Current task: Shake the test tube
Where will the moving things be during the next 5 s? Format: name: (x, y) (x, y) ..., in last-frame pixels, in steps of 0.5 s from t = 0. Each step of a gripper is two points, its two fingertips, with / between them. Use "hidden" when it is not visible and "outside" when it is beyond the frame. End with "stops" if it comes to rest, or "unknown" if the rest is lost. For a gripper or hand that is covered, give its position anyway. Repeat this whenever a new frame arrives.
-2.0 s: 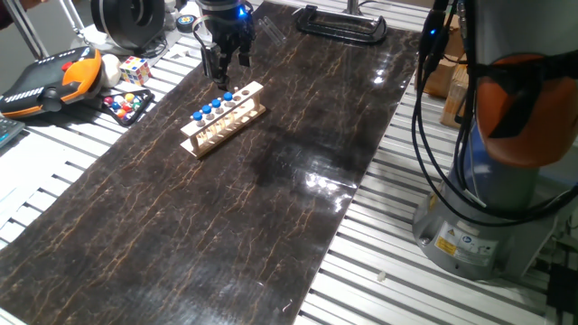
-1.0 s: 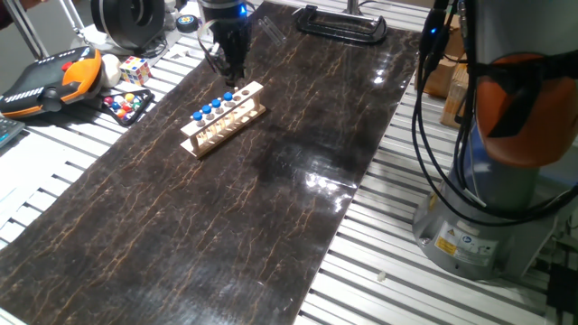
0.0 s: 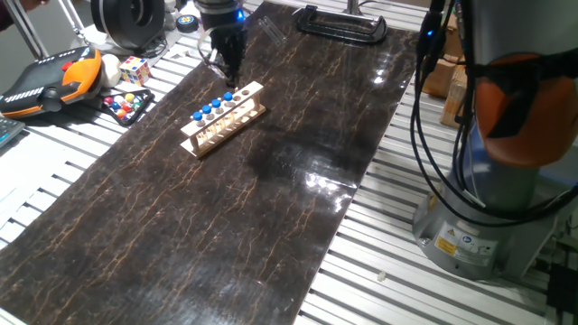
gripper: (234, 84)/(234, 84) (230, 90)/(230, 90) (228, 93)/(228, 93) (224, 96)/(224, 96) (223, 96)/(223, 96) (224, 93)/(224, 93) (224, 94)/(224, 94) (224, 94)/(224, 94) (224, 94)/(224, 93) (224, 98)/(228, 87) (223, 101)/(230, 84)

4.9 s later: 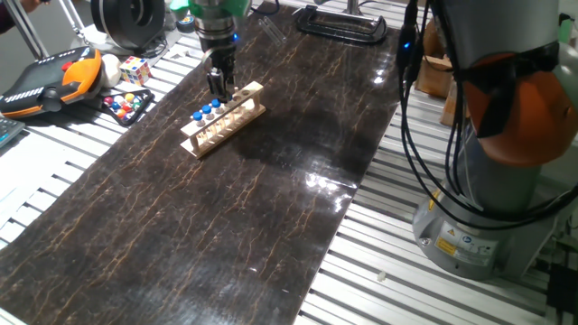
clear test tube with blue cap: (229, 108) (229, 108) (229, 108) (229, 108) (229, 108) (230, 109) (230, 107) (229, 104) (229, 99) (228, 92) (226, 89)
gripper: (223, 101)/(229, 83) (225, 102)/(230, 86) (225, 105)/(230, 90) (227, 107)/(232, 92) (229, 106)/(232, 95) (228, 105)/(231, 96) (228, 101)/(230, 96) (227, 96)/(228, 91) (228, 92)/(230, 87) (227, 86)/(229, 81) (225, 81)/(228, 76)

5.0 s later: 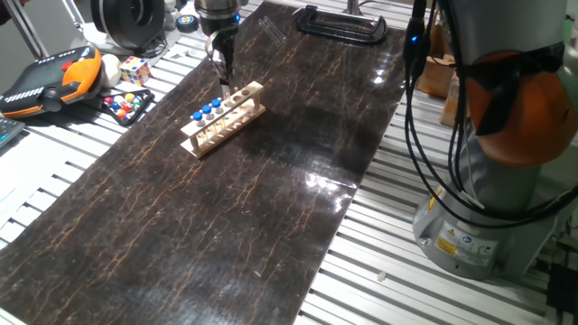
clear test tube with blue cap: (226, 89) (224, 86) (224, 85) (224, 85) (226, 81) (229, 75) (227, 77) (224, 80) (228, 76) (234, 71) (232, 76)
gripper: (226, 82)/(228, 77) (224, 76)/(227, 71) (223, 77)/(226, 72) (224, 77)/(226, 72) (224, 77)/(226, 72) (229, 65)/(232, 60) (227, 65)/(231, 61) (222, 69)/(227, 66) (226, 66)/(230, 62) (232, 62)/(235, 56) (232, 63)/(234, 56)

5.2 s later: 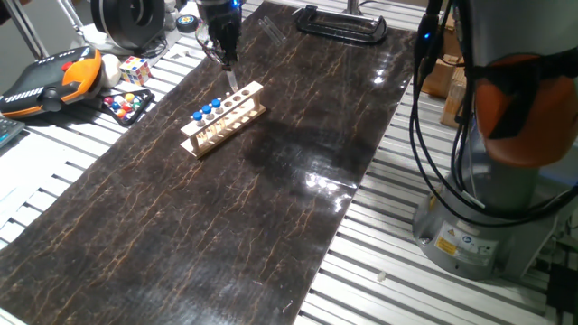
clear test tube with blue cap: (231, 78) (226, 82) (224, 83) (230, 79) (236, 72) (236, 72) (229, 82) (227, 88) (225, 91) (227, 89) (228, 87)
gripper: (229, 67)/(233, 61) (225, 69)/(229, 64) (222, 76)/(226, 72) (228, 71)/(231, 66) (236, 62)/(238, 56) (235, 64)/(238, 58) (227, 74)/(231, 68) (221, 83)/(226, 79) (228, 79)/(232, 74) (238, 61)/(241, 55) (230, 71)/(235, 66)

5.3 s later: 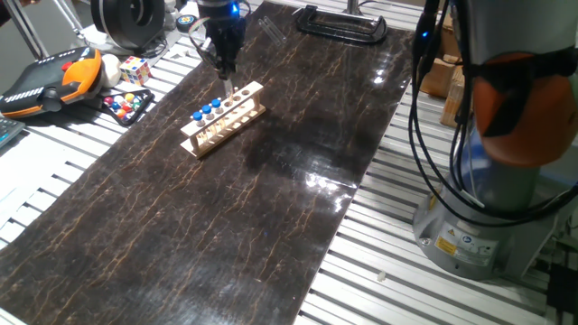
clear test tube with blue cap: (228, 86) (234, 80) (239, 74) (239, 77) (233, 94) (237, 89) (241, 84) (249, 71) (239, 78) (230, 85) (243, 78)
gripper: (227, 76)/(231, 71) (223, 80)/(228, 76) (234, 68)/(239, 63) (237, 64)/(241, 58) (230, 83)/(234, 78) (225, 88)/(231, 84) (237, 80)/(242, 75) (248, 61)/(251, 55) (237, 70)/(241, 64) (228, 75)/(234, 71) (241, 68)/(245, 63)

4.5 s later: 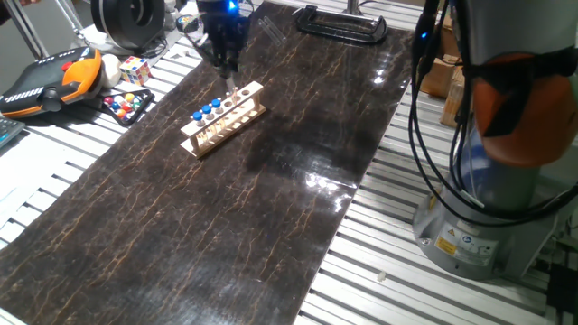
clear test tube with blue cap: (230, 85) (243, 78) (249, 66) (245, 66) (238, 72) (232, 77) (230, 80) (228, 84) (226, 87) (225, 89) (225, 93)
gripper: (228, 75)/(234, 71) (241, 68)/(245, 63) (248, 56)/(251, 50) (243, 58)/(247, 52) (237, 61)/(241, 55) (230, 67)/(235, 62) (229, 69)/(234, 64) (226, 74)/(230, 70) (224, 78)/(229, 73) (223, 80)/(228, 76) (223, 85)/(228, 80)

